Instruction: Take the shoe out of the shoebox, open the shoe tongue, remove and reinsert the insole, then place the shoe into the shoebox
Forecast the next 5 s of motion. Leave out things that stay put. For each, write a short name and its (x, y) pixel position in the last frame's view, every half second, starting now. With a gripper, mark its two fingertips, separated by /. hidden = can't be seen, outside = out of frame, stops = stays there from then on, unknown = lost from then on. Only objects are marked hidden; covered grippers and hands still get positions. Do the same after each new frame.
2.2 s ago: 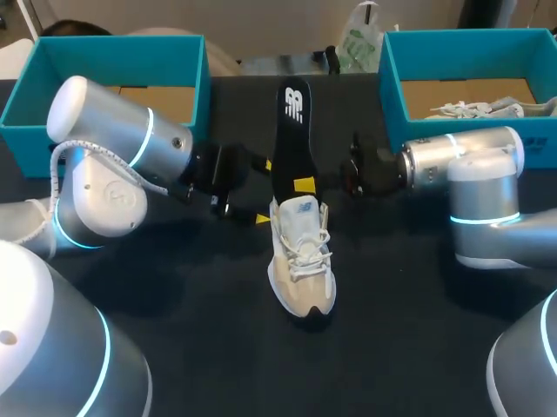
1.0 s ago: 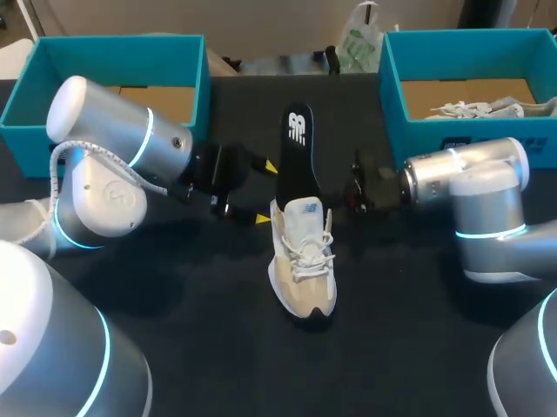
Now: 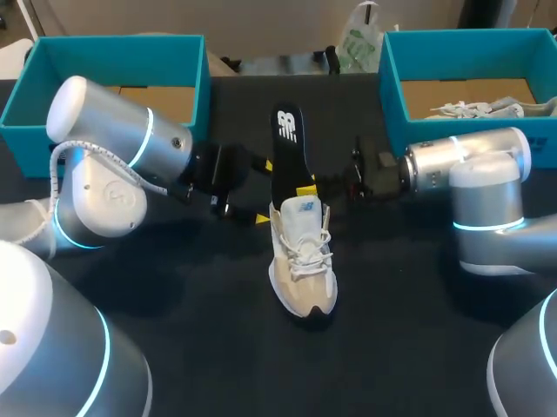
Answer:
black insole with white logo: (296, 191) (296, 192) (296, 193) (297, 199) (298, 204) (298, 206) (298, 214) (298, 220) (299, 221) (299, 225) (299, 229)
robot's right gripper: (297, 195)/(297, 190) (291, 188)/(291, 184) (293, 194)/(293, 193) (293, 209)/(293, 208) (293, 201)/(293, 197) (289, 191)/(288, 190) (290, 204)/(290, 204) (292, 213)/(292, 212) (292, 199)/(292, 198) (292, 210)/(292, 210) (293, 217)/(293, 217)

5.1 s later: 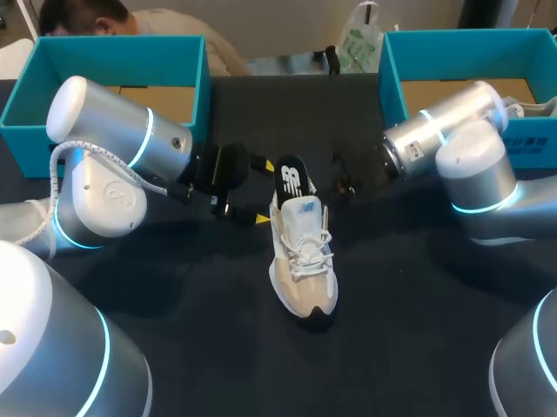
black insole with white logo: (299, 229) (299, 229) (300, 234) (300, 241) (300, 241) (300, 241) (301, 244) stops
robot's right gripper: (292, 213)/(292, 212) (293, 201)/(293, 199) (295, 209)/(295, 209) (293, 220)/(293, 220) (292, 208)/(293, 207) (292, 210)/(292, 209) (292, 217)/(292, 217) (288, 205)/(291, 204) (289, 182)/(292, 179) (309, 162)/(313, 160) (329, 179)/(329, 179)

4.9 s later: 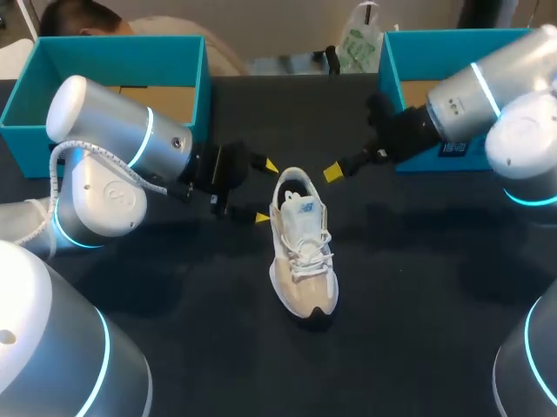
robot's left gripper: (274, 176)/(267, 217) (255, 157)/(248, 198) (239, 131)/(229, 174) (221, 118)/(211, 161) stops
robot's right gripper: (327, 179)/(327, 179) (330, 186)/(330, 186) (328, 180)/(328, 180) (318, 182)/(318, 182) (306, 188)/(306, 188) (299, 194)/(299, 194) (296, 205)/(296, 205) (296, 215)/(296, 215) (299, 211)/(299, 211) (295, 206)/(295, 206) (294, 206)/(294, 206)

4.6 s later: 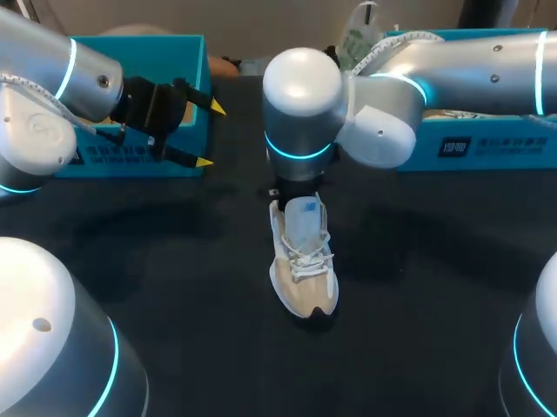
robot's right gripper: (294, 210)/(294, 210) (294, 203)/(294, 203) (294, 208)/(294, 208) (299, 206)/(299, 206) (305, 217)/(305, 217) (297, 222)/(313, 221) (278, 223)/(321, 218) (276, 220)/(321, 214) (281, 210)/(329, 203) (285, 212)/(334, 205) (299, 227)/(317, 225)

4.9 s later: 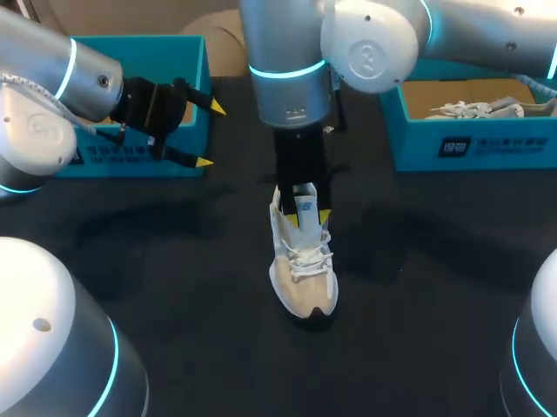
robot's right gripper: (299, 227)/(319, 224) (298, 226)/(316, 223) (294, 217)/(316, 212) (296, 205)/(316, 199) (293, 190)/(326, 162) (291, 189)/(305, 152) (293, 196)/(294, 158) (293, 204)/(293, 168) (295, 199)/(295, 168) (298, 194)/(298, 178) (297, 188)/(298, 182)

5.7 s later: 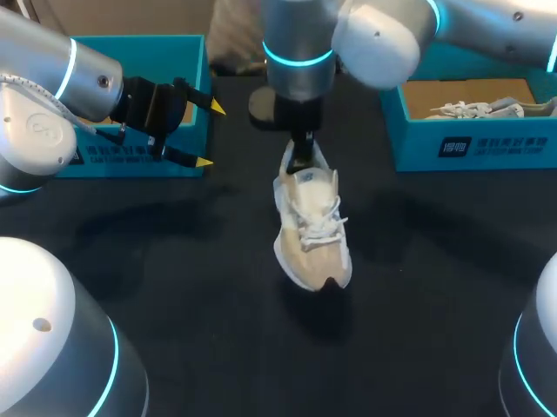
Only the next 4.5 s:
white and beige sneaker: (312, 215) (323, 178) (332, 162) (338, 161) (380, 137) (430, 107) (474, 81) (488, 70) (496, 69) (523, 66)
black insole with white logo: (311, 220) (323, 183) (331, 168) (336, 167) (378, 143) (427, 113) (471, 87) (484, 76) (492, 75) (519, 72)
robot's right gripper: (304, 160)/(304, 154) (314, 124)/(314, 118) (324, 110)/(324, 104) (325, 110)/(325, 104) (365, 85)/(364, 79) (416, 59)/(415, 54) (455, 33)/(454, 28) (468, 23)/(467, 18) (469, 23)/(468, 17) (500, 18)/(498, 13)

